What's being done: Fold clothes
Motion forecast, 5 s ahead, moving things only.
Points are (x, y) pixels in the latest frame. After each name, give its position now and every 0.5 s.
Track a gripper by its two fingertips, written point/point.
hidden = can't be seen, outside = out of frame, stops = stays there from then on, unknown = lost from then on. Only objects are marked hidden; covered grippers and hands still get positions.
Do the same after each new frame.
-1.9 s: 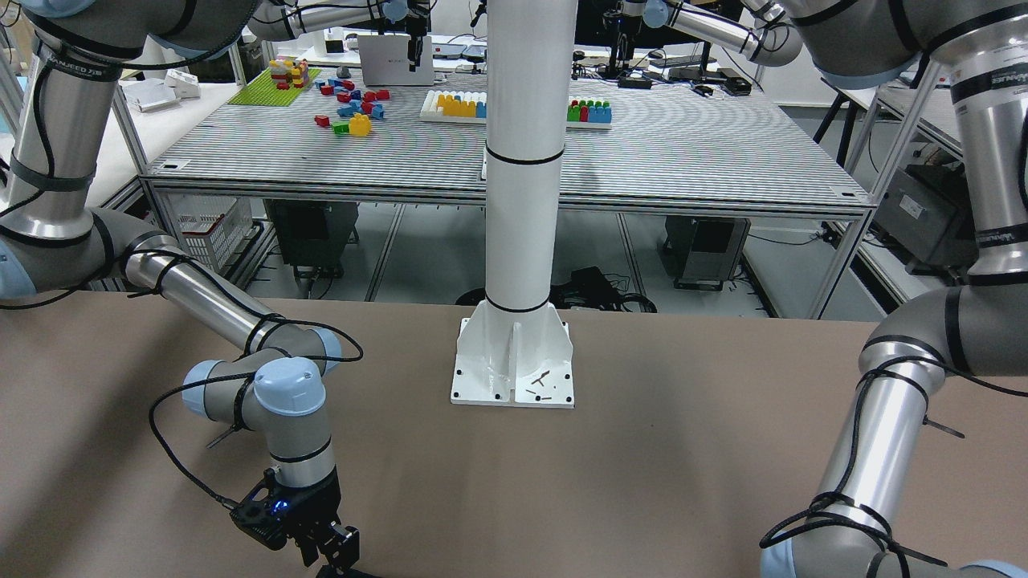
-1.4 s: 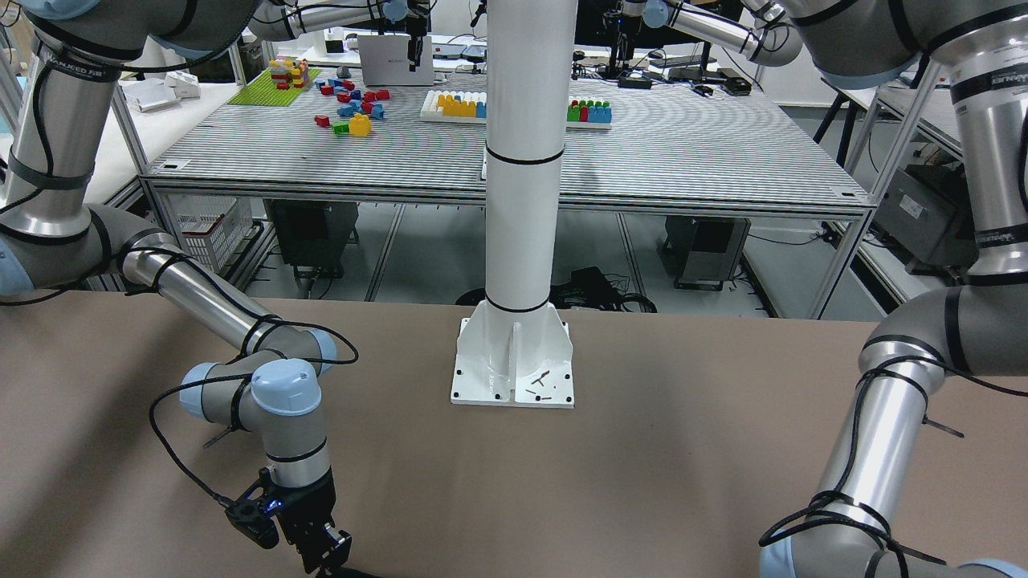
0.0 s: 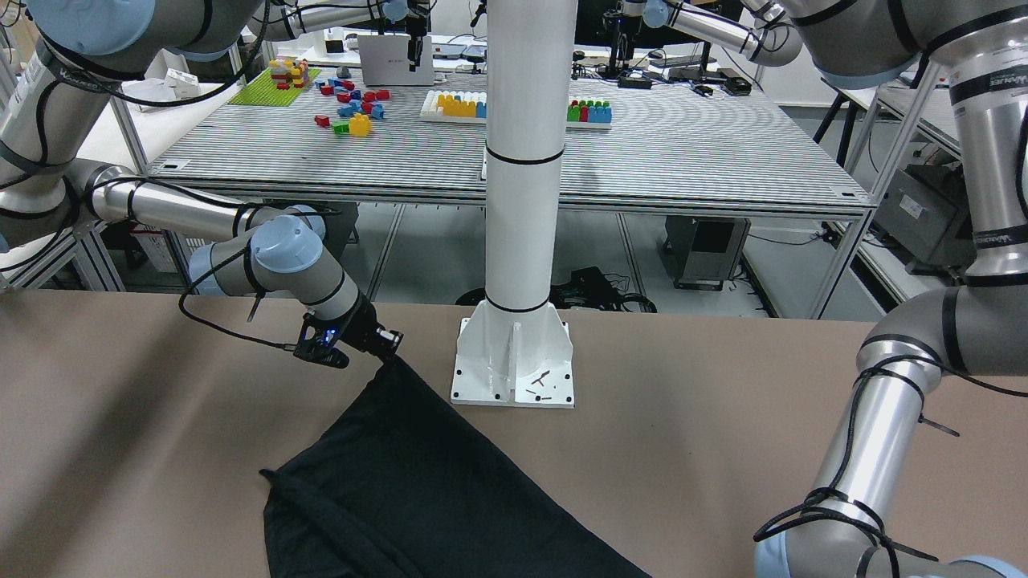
black T-shirt: (421, 501) (423, 502) (424, 503) (424, 503) (424, 503) (430, 503) (437, 505) (475, 524) (487, 533) (498, 541) (498, 541)
left gripper: (385, 360)/(394, 355) (382, 365)/(411, 366) (375, 380)/(418, 385) (362, 410)/(406, 418) (349, 441)/(394, 451) (348, 446)/(392, 455) (347, 448)/(390, 458) (345, 451)/(391, 464) (355, 467)/(402, 480) (369, 484)/(416, 495) (404, 506)/(444, 509)

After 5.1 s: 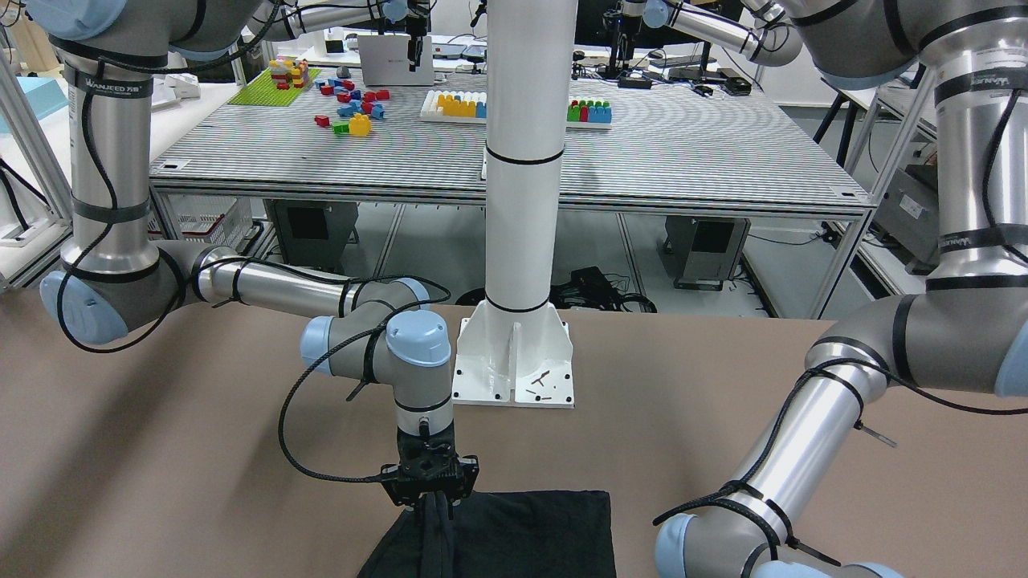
black T-shirt: (498, 541) (498, 541) (496, 540) (482, 530) (479, 525) (479, 525) (479, 525) (479, 525) (479, 525) (470, 522) (450, 514)
left gripper: (413, 512)/(451, 512) (412, 512)/(436, 511) (408, 509)/(419, 508) (390, 487)/(404, 486) (392, 476)/(410, 475) (406, 475)/(426, 474) (421, 474)/(442, 474) (423, 471)/(440, 471) (422, 468)/(433, 468) (406, 460)/(414, 460) (369, 447)/(377, 447)

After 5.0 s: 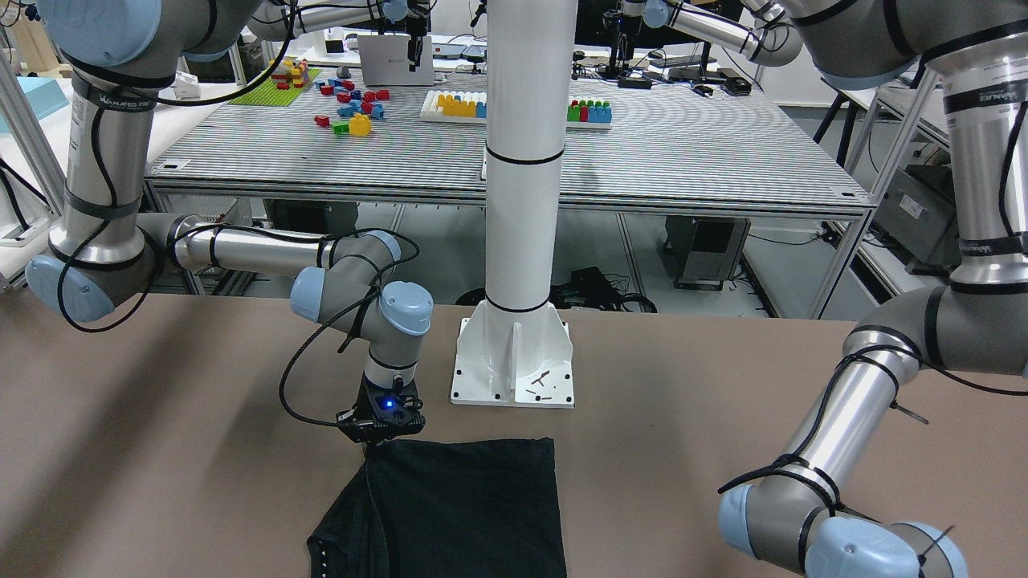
left gripper: (368, 446)/(376, 446) (360, 468)/(382, 468) (353, 489)/(388, 489) (341, 506)/(381, 506) (325, 519)/(366, 518) (310, 533)/(350, 531) (319, 545)/(359, 544) (329, 557)/(369, 557) (332, 561)/(373, 561) (327, 562)/(368, 562) (298, 569)/(340, 569)

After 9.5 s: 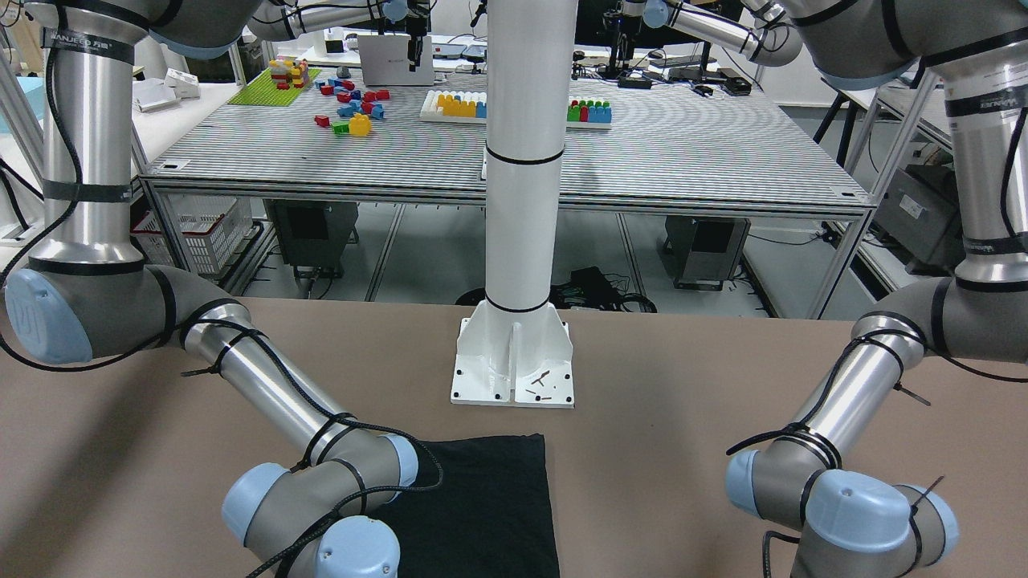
left gripper: outside outside outside outside (353, 470)/(394, 483) (361, 464)/(392, 475) (368, 459)/(389, 468) (373, 459)/(383, 463) (378, 454)/(386, 454) (382, 447)/(391, 445) (385, 441)/(395, 437)

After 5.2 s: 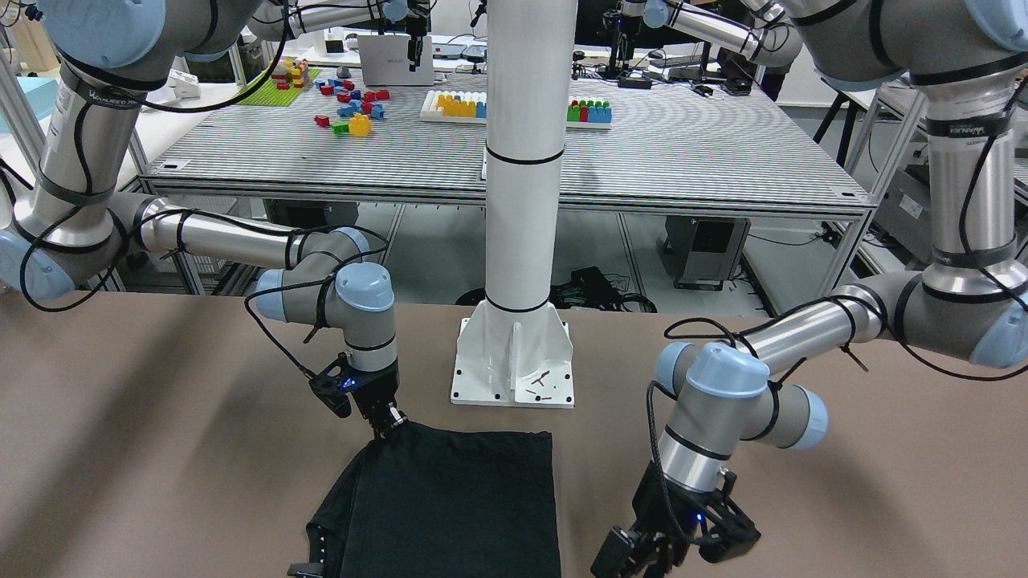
black T-shirt: (445, 506) (447, 503) (449, 500) (450, 498) (450, 495) (452, 494) (451, 509) (408, 549) (392, 559) (380, 563) (368, 567)
left gripper: (387, 438)/(397, 433) (392, 430)/(402, 425) (397, 421)/(407, 416) (400, 416)/(410, 411) (402, 411)/(411, 406) (398, 408)/(408, 403) (370, 436)/(381, 433) (336, 520)/(349, 517) outside outside outside
right gripper: (598, 576)/(641, 576) (580, 520)/(614, 524) (562, 463)/(587, 470) (552, 426)/(566, 434) (552, 417)/(558, 422) (553, 412)/(560, 417) (574, 460)/(582, 464) (551, 562)/(564, 562) outside outside outside

